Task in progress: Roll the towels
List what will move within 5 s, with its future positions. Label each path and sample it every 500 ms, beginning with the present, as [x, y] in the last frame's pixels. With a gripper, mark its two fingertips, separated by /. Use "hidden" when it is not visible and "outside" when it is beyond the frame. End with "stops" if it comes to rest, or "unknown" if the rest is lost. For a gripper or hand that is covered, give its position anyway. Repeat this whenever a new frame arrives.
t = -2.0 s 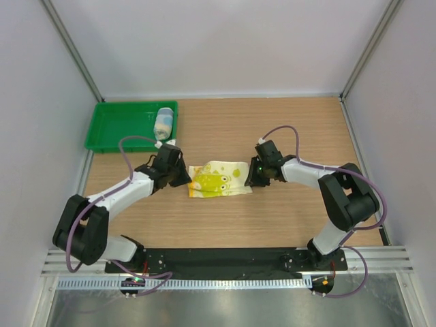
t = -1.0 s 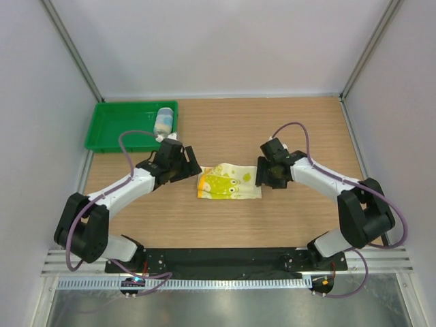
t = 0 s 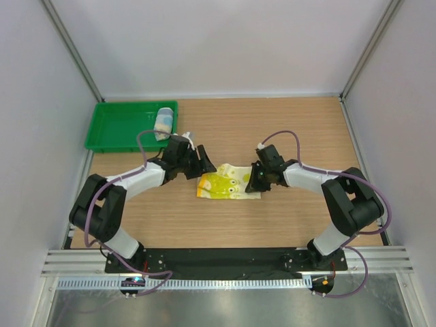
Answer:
yellow-green patterned towel: [229, 182] [227, 181] [230, 183] [230, 183] [230, 184] [226, 193] [227, 193] [228, 193] [224, 188] [220, 184] [218, 182]
robot's left gripper: [205, 174]/[216, 170] [203, 160]/[214, 156] [204, 173]/[215, 171] [203, 185]/[214, 183] [201, 187]/[212, 184] [196, 161]/[206, 159] [197, 179]/[208, 177] [200, 186]/[211, 183] [197, 165]/[207, 163] [187, 153]/[201, 152] [201, 191]/[214, 196]
robot's right gripper: [247, 191]/[247, 191] [245, 190]/[245, 190] [248, 185]/[248, 185] [254, 194]/[255, 194] [254, 195]/[254, 195] [243, 211]/[246, 211] [249, 185]/[254, 185] [253, 198]/[257, 198] [236, 197]/[239, 198] [232, 189]/[244, 191] [249, 185]/[262, 187]

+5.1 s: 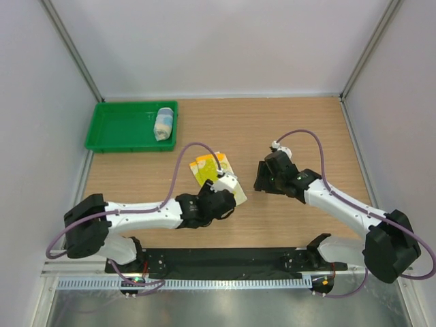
robot's left gripper: [207, 196]/[219, 203] [216, 208]/[225, 217] [219, 209]/[225, 215] [221, 211]/[221, 211] [220, 211]/[220, 211] [220, 208]/[220, 208] [223, 212]/[223, 212] [218, 199]/[218, 199] [210, 202]/[210, 202] stops
robot's right gripper: [255, 186]/[269, 187] [263, 189]/[277, 191] [265, 190]/[279, 192] [250, 194]/[263, 195] [239, 199]/[249, 202] [244, 202]/[245, 203] [250, 188]/[265, 190] [253, 186]/[269, 188] [243, 185]/[248, 185] [224, 200]/[225, 200] [229, 187]/[230, 187]

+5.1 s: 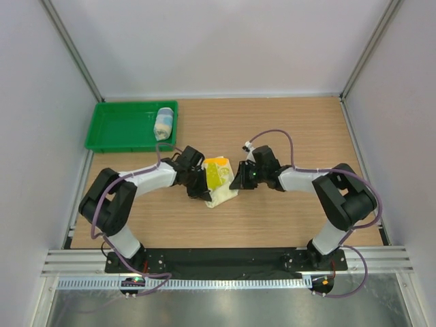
robot's left gripper: [210, 200]/[211, 200] [202, 186]/[204, 186] [211, 188]/[218, 190] [216, 201]/[221, 202] [214, 194]/[219, 195] [223, 201]/[227, 200] [229, 199]/[233, 197] [235, 201]/[238, 199] [231, 203]/[237, 201] [235, 206]/[246, 211] [234, 205]/[246, 211]
robot's right gripper: [230, 187]/[230, 187] [229, 190]/[229, 190] [230, 190]/[230, 190] [232, 190]/[232, 191] [233, 186]/[233, 186] [232, 168]/[235, 169] [248, 176]/[260, 181] [236, 187]/[245, 192] [238, 191]/[239, 191] [241, 193]/[242, 193] [242, 194]/[243, 195]

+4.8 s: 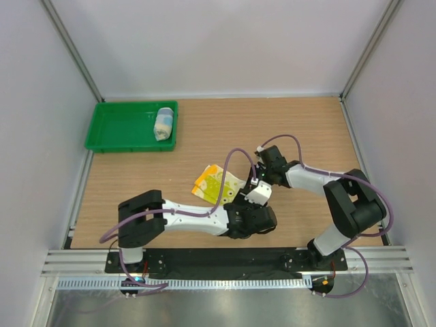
robot's left gripper: [237, 203]/[249, 209] [234, 206]/[243, 211] [235, 211]/[236, 212] [233, 210]/[234, 211] [232, 212]/[233, 212] [233, 212]/[234, 211] [235, 211]/[236, 211] [235, 215]/[241, 215] [232, 211]/[239, 215] [233, 207]/[240, 213] [231, 204]/[237, 211]
robot's right gripper: [242, 195]/[243, 195] [241, 194]/[242, 194] [240, 194]/[241, 194] [236, 187]/[251, 192] [243, 173]/[249, 176] [233, 188]/[236, 190] [229, 193]/[232, 195] [229, 193]/[231, 194] [228, 193]/[230, 194] stops

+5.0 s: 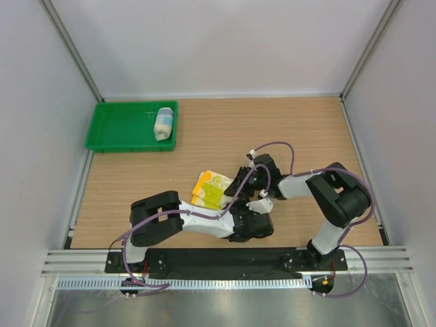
yellow-green patterned towel: [216, 192] [218, 194] [219, 195] [222, 197] [225, 201] [225, 205] [222, 205] stops
robot's left gripper: [229, 203]/[236, 211] [221, 201]/[228, 206] [225, 206]/[227, 208] [232, 214]/[234, 215] [233, 217]/[235, 218] [233, 215]/[235, 215] [228, 217]/[229, 216] [226, 217]/[227, 215] [227, 217]/[228, 215] [223, 217]/[232, 212] [218, 215]/[231, 215]
robot's right gripper: [225, 193]/[227, 194] [224, 192]/[226, 194] [225, 188]/[232, 191] [247, 162]/[260, 168] [250, 178]/[263, 184] [246, 183]/[256, 188] [239, 196]/[248, 201] [228, 204]/[235, 207] [228, 204]/[230, 205] [230, 201]/[232, 202] [231, 202]/[234, 202]

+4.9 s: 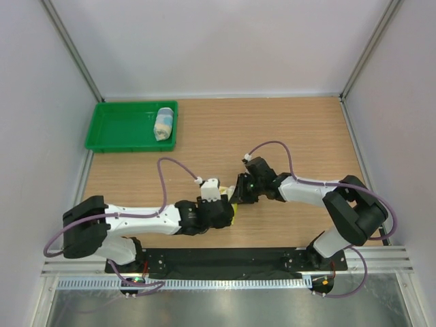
yellow-green patterned towel: [220, 205] [220, 205] [220, 205] [220, 206] [221, 207] [220, 209] [219, 211] [215, 213] [212, 214] [215, 211] [217, 210]
robot's left gripper: [216, 216]/[229, 216] [226, 213]/[239, 219] [230, 214]/[242, 222] [231, 217]/[238, 222] [232, 219]/[233, 219] [231, 222]/[232, 223] [226, 220]/[227, 220] [223, 218]/[223, 218] [219, 218]/[219, 218] [212, 213]/[220, 210] [213, 204]/[225, 207]
robot's right gripper: [231, 202]/[234, 202] [232, 203]/[235, 204] [231, 204]/[234, 205] [231, 204]/[234, 205] [230, 205]/[236, 205] [240, 178]/[257, 185] [243, 187]/[257, 195] [228, 206]/[238, 210] [220, 211]/[221, 212] [225, 201]/[228, 202] [228, 202]/[231, 202]

